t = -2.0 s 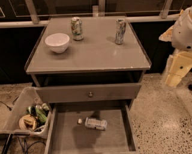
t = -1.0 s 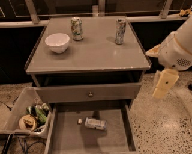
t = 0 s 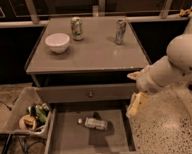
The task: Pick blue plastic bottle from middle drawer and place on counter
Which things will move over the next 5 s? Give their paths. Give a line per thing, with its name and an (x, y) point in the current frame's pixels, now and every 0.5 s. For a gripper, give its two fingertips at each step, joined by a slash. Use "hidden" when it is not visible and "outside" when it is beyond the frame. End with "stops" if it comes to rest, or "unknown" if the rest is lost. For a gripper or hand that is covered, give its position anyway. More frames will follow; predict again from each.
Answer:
robot gripper with yellow fingers: (128, 75)/(128, 116) (121, 88)/(119, 126) (114, 97)/(109, 134) (112, 100)/(106, 136) (111, 103)/(103, 137) (109, 107)/(100, 138) (107, 110)/(97, 139) (103, 112)/(95, 140) (99, 113)/(92, 142) (96, 117)/(91, 136) (95, 120)/(92, 133)

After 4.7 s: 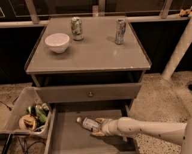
blue-labelled plastic bottle: (91, 125) (91, 126) (93, 124) (99, 120) (109, 112) (112, 107) (113, 105) (112, 100) (110, 87) (107, 79) (104, 71)
robot gripper with yellow fingers: (95, 120)/(92, 134) (95, 120)/(92, 133) (97, 118)/(94, 131) (104, 115)/(101, 128) (115, 107)/(111, 120) (117, 101)/(114, 116) (118, 98)/(115, 113) (118, 93)/(115, 109) (117, 78)/(115, 97) (114, 70)/(112, 89) (111, 61)/(110, 81)

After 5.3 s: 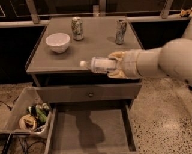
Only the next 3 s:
blue-labelled plastic bottle: (103, 66) (99, 56) (96, 46) (100, 44) (101, 44) (101, 45) (100, 48)
robot gripper with yellow fingers: (108, 56)/(108, 75) (105, 47)/(103, 65) (102, 38)/(98, 54) (106, 37)/(101, 51) (107, 37)/(102, 50) (106, 38)/(101, 51) (106, 39)/(101, 52)

